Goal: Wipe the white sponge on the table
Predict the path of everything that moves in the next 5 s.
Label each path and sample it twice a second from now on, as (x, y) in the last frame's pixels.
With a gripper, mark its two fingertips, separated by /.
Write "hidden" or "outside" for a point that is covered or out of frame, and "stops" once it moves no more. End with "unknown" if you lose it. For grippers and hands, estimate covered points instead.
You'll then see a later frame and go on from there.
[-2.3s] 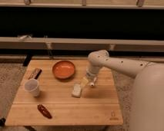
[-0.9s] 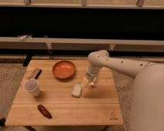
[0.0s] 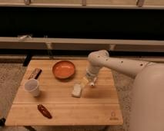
white sponge: (77, 90) (77, 90) (77, 90) (77, 91) (76, 91) (74, 93) (73, 94) (73, 93) (74, 90) (77, 88) (79, 89)
robot's right gripper: (91, 79)/(82, 89) (91, 79)/(82, 89) (84, 83)/(75, 94) (80, 84)/(71, 95) (82, 86)/(72, 96) (81, 88)/(75, 94) (77, 91)/(76, 92) (77, 90)/(76, 91) (78, 86)/(78, 87) (84, 87)/(83, 87) (85, 88)/(84, 88)

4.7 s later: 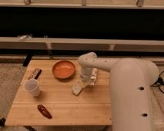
white sponge: (78, 88) (80, 89) (82, 92) (81, 92) (81, 92) (81, 92) (85, 89) (85, 90) (85, 90) (84, 91) (81, 93)
robot's right gripper: (84, 87)/(83, 87) (87, 90)/(87, 91) (89, 92)/(88, 93) (85, 93)/(85, 94) (84, 90)/(79, 97) (86, 87)/(77, 99) (87, 86)/(79, 97) (89, 85)/(80, 96) (89, 86)/(80, 96) (87, 88)/(82, 95) (84, 91)/(83, 92)

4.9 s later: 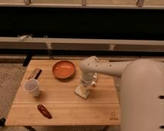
white sponge: (82, 93) (77, 94) (71, 93) (65, 93) (65, 92) (65, 91) (70, 90) (72, 89) (73, 89) (74, 89) (75, 89)
robot's right gripper: (85, 90)/(84, 92) (80, 91)/(80, 92) (75, 91)/(74, 92) (67, 90)/(67, 91) (67, 89)/(66, 90) (68, 89)/(68, 89) (73, 88)/(72, 88) (75, 87)/(74, 88) (76, 87)/(75, 88) (77, 88)/(77, 88) (78, 88)/(78, 88)

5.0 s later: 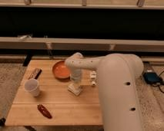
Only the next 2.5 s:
white sponge: (75, 89) (76, 90) (77, 91) (78, 91) (79, 93) (80, 94)
robot's right gripper: (78, 88)/(78, 88) (79, 88)/(78, 89) (80, 89)/(79, 89) (81, 90)/(81, 91) (82, 91)/(82, 92) (84, 93)/(83, 93)

